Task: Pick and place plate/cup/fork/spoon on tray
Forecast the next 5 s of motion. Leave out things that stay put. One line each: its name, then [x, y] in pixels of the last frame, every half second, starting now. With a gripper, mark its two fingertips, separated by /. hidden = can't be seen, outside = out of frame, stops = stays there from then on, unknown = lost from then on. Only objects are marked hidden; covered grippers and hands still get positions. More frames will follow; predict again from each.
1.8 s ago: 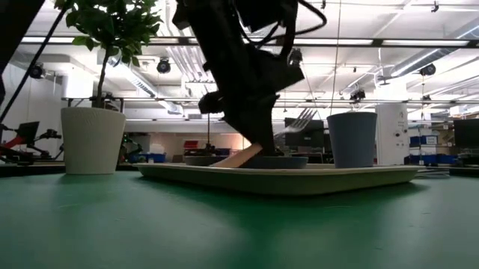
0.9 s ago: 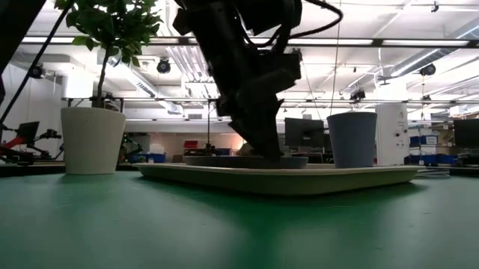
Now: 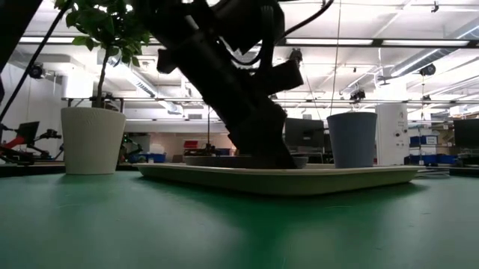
robot's left gripper: [294, 171]/[294, 171] [292, 162]/[293, 162] [281, 110]/[281, 110] [234, 105]/[234, 105] [219, 127]/[219, 127] [217, 131]/[217, 131] [215, 133]/[215, 133] [213, 136]/[213, 136] [215, 104]/[215, 104] [209, 99]/[210, 99] [207, 128]/[207, 128]
robot's right gripper: outside outside outside outside [303, 20]/[303, 20] [300, 131]/[300, 131] [303, 169]/[303, 169] [296, 169]/[296, 169] [293, 176]/[293, 176] [291, 173]/[291, 173] [284, 160]/[284, 160]

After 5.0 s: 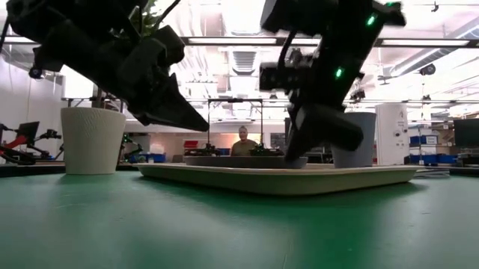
robot's left gripper: [207, 128]/[207, 128] [190, 78]/[190, 78] [140, 10]/[140, 10] [122, 42]/[122, 42] [125, 44]/[125, 44] [127, 47]/[127, 47] [128, 59]/[128, 59] [129, 80]/[129, 80] [129, 101]/[128, 101] [127, 115]/[127, 115] [125, 129]/[125, 129]
robot's right gripper: [284, 160]/[284, 160] [310, 85]/[309, 85] [352, 24]/[352, 25] [380, 23]/[380, 23] [401, 17]/[401, 17] [404, 50]/[403, 50] [388, 67]/[388, 68] stops

